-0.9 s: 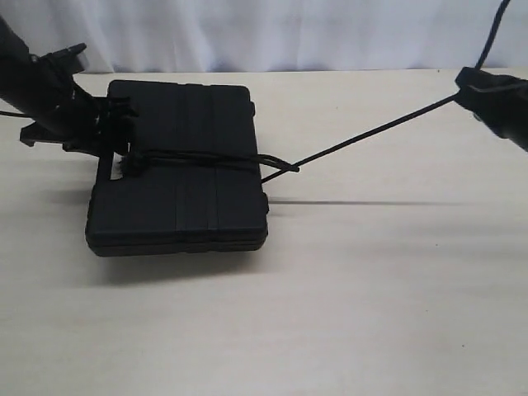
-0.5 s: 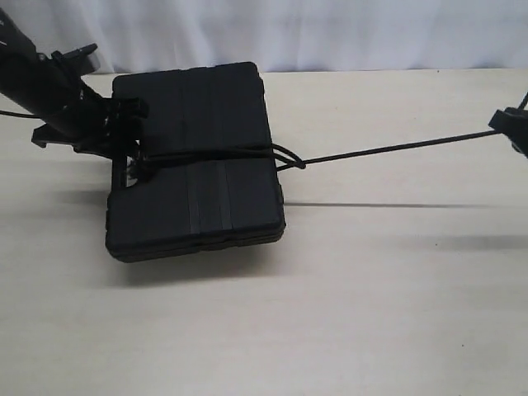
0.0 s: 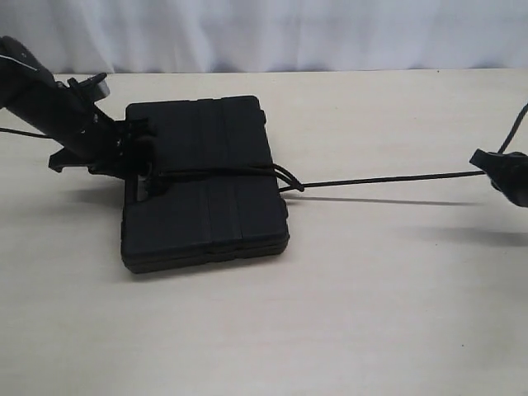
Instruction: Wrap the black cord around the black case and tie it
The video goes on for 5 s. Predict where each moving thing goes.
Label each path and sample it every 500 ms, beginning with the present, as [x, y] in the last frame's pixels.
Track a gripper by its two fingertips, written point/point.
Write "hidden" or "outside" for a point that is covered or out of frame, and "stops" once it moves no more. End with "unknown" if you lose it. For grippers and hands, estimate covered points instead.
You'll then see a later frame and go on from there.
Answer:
black plastic case: [204, 183] [213, 180] [217, 179] stops
black cord: [303, 186] [312, 193] [316, 196] stops
robot's left gripper: [134, 174]/[145, 170] [155, 153]/[177, 150] [144, 91]/[171, 93] [109, 133]/[136, 144] [106, 131]/[118, 135] [72, 140]/[72, 141] outside outside outside outside outside
robot's right gripper: [486, 160]/[489, 161] [489, 171]/[492, 173] [490, 167]/[493, 168] [513, 170]/outside outside [484, 185]/[488, 184] outside outside outside outside outside

